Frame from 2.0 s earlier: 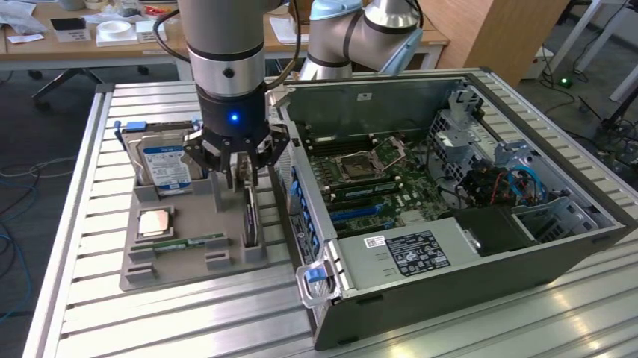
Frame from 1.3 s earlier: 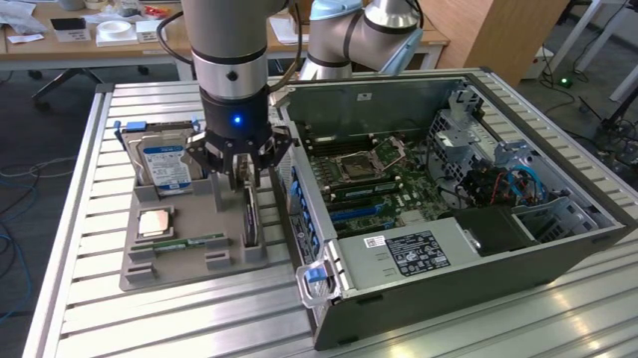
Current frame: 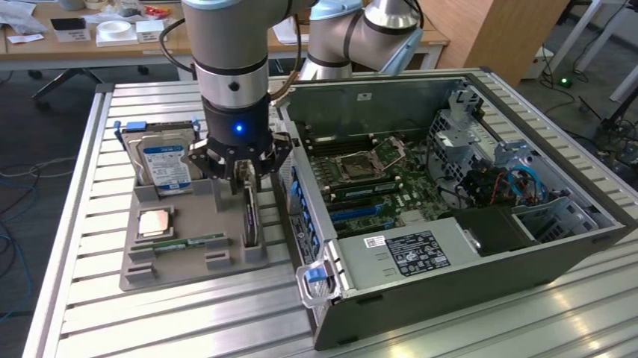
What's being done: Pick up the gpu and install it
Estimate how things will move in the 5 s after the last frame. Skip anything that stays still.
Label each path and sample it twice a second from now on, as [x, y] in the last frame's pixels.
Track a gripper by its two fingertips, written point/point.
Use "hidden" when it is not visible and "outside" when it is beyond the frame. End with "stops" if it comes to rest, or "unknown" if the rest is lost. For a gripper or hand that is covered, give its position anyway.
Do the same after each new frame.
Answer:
gripper: [259, 189]/[237, 191] [259, 190]/[237, 193] [259, 193]/[238, 196] [260, 196]/[238, 199] [260, 199]/[239, 201] [260, 201]/[239, 204] stops

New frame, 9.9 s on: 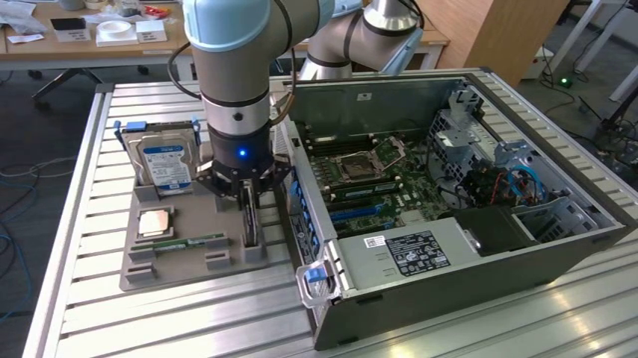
graphics card: [247, 199] [248, 199] [249, 199] [249, 199] [249, 199] [249, 198] [249, 194] [248, 187] [248, 177] [246, 167] [246, 156]
gripper: [258, 205]/[243, 207] [256, 206]/[245, 207] [256, 206]/[245, 207] [256, 206]/[245, 207] [256, 205]/[245, 207] [256, 205]/[245, 207] [255, 199]/[244, 201] [255, 190]/[243, 192] [254, 181]/[242, 182] [253, 170]/[241, 172] [253, 159]/[240, 160]

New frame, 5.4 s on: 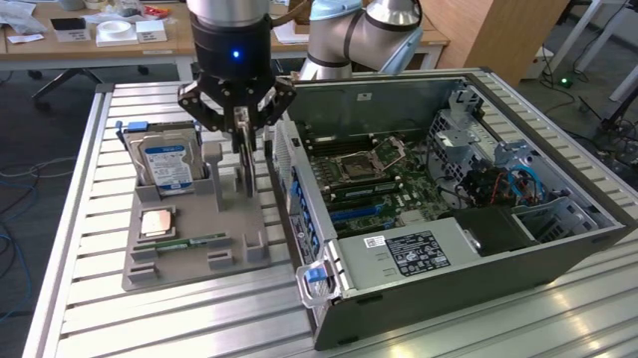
graphics card: [245, 147] [244, 135] [243, 122] [242, 113] [242, 109] [242, 108] [242, 107] [242, 106] [248, 106] [256, 105] [265, 104]
gripper: [252, 149]/[239, 151] [251, 137]/[238, 138] [250, 123]/[237, 124] [250, 113]/[236, 114] [250, 111]/[235, 112] [249, 110]/[235, 111] [249, 108]/[235, 109] [250, 108]/[235, 109] [253, 107]/[239, 109] [260, 107]/[246, 108] [269, 106]/[255, 107]

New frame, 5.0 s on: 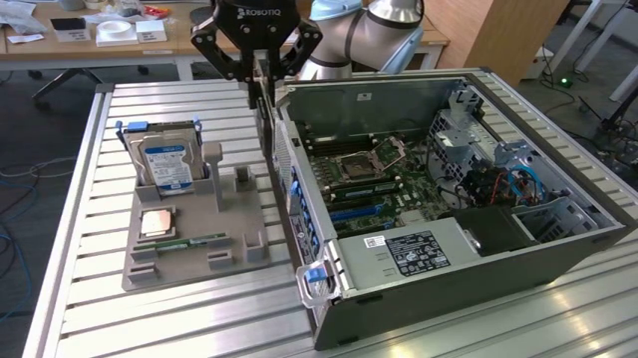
graphics card: [265, 104] [277, 104] [289, 103] [301, 103] [314, 102] [329, 100] [343, 98] [357, 97] [369, 95] [381, 94] [393, 92]
gripper: [269, 106]/[255, 107] [275, 105]/[262, 106] [284, 104]/[270, 105] [293, 103]/[279, 104] [310, 101]/[297, 102] [322, 100]/[310, 101] [342, 97]/[330, 98] [354, 96]/[342, 96] [367, 94]/[356, 95] [380, 92]/[369, 93] [392, 91]/[381, 92]

